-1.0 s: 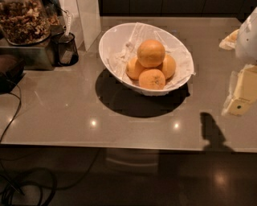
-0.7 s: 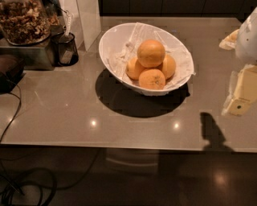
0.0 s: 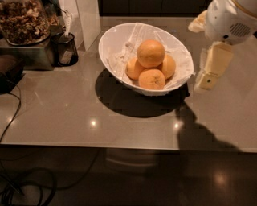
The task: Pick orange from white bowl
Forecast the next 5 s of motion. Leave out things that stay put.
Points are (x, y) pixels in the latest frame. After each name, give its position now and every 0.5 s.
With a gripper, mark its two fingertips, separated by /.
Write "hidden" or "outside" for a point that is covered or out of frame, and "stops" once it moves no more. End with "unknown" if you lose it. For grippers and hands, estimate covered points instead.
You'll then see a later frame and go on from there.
orange: (151, 54) (151, 54) (151, 54) (151, 54) (151, 54) (151, 54) (151, 54) (151, 54) (151, 54) (152, 53) (156, 50)
robot gripper: (199, 89)/(190, 28) (188, 75)/(179, 18) (183, 62)/(175, 6) (176, 66)/(170, 16) (168, 70)/(164, 24) (161, 73)/(158, 31) (153, 77)/(151, 37) (151, 75)/(151, 39) (149, 74)/(150, 41) (149, 72)/(151, 40) (153, 68)/(156, 36)

